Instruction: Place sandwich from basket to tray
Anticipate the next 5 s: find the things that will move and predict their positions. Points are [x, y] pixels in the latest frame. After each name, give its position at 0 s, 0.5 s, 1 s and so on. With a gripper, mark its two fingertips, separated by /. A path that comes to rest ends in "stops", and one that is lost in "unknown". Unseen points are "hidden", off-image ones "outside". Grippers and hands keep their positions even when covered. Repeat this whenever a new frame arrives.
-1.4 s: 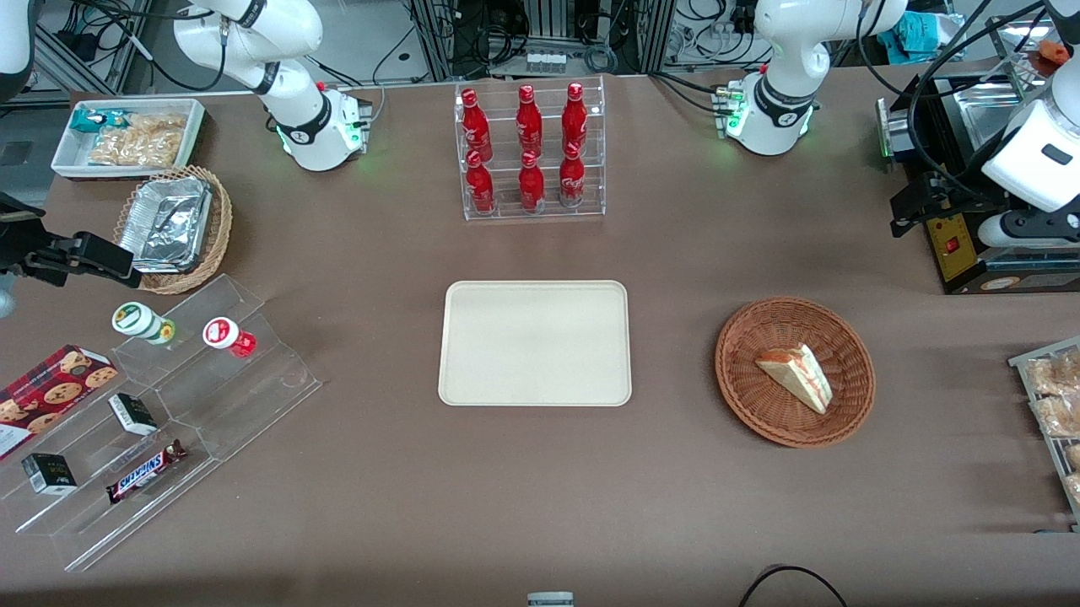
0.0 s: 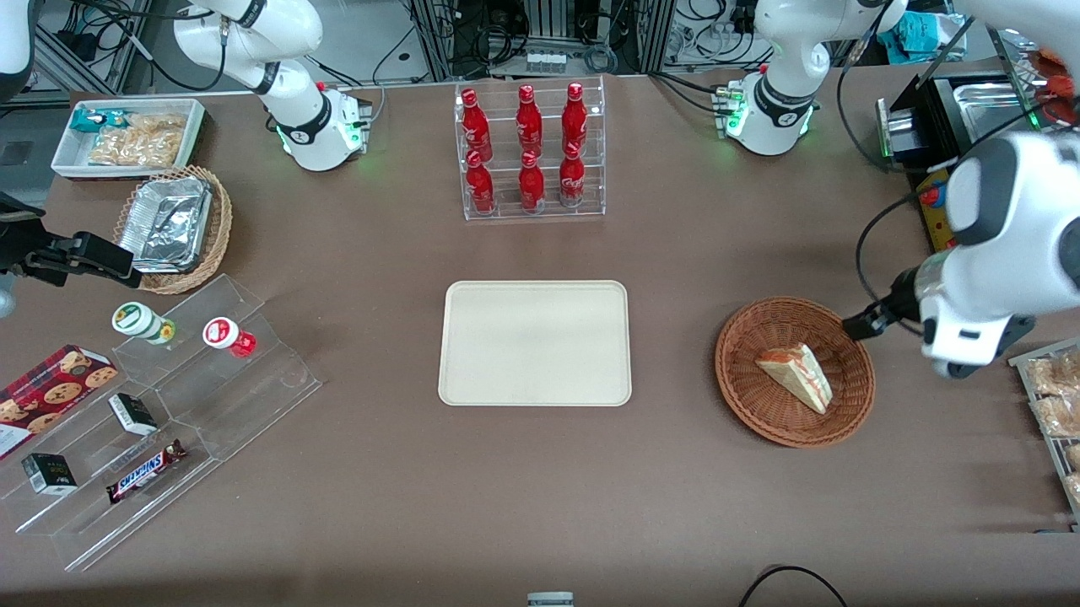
wrapped triangular sandwich: [796, 374] [796, 374] [796, 374] [796, 374] [796, 374] [695, 363] [595, 351] [547, 339] [538, 335] stops
right gripper: [948, 368]/[975, 363] [901, 393]/[924, 383] [868, 405]/[888, 394] [850, 403]/[870, 393] [832, 401]/[852, 391] [705, 380]/[727, 372] [584, 358]/[608, 354] [535, 345]/[559, 345] [524, 344]/[551, 344] [523, 344]/[553, 344] [640, 328]/[675, 326]

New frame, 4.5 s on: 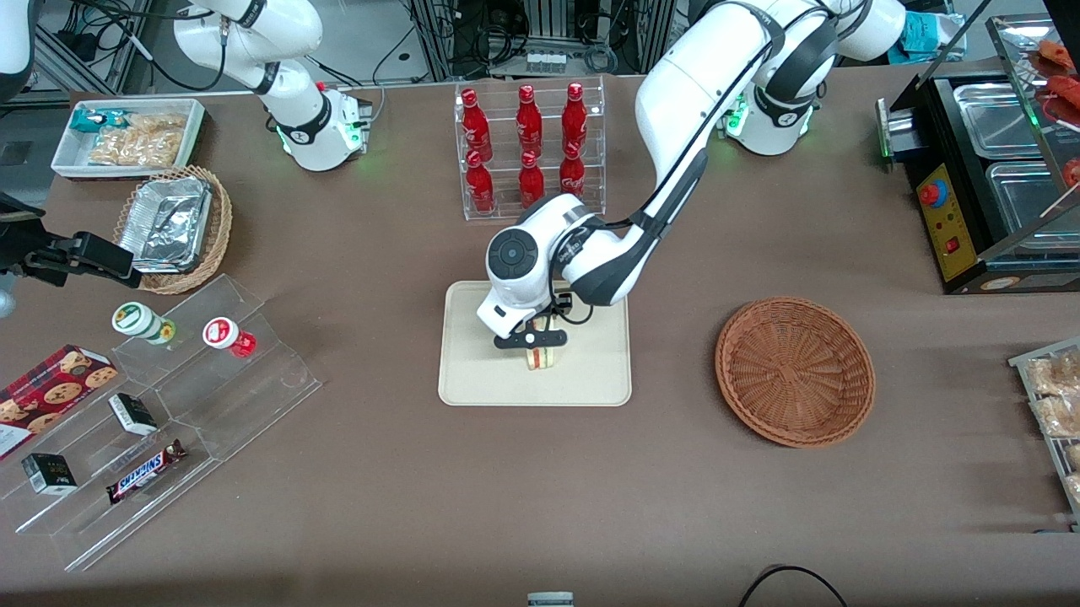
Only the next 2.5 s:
right gripper: [523, 344]/[553, 344] [640, 328]/[675, 326] [756, 312]/[796, 309] [870, 297]/[914, 292] [921, 292]/[964, 288] [971, 288]/[1015, 285]

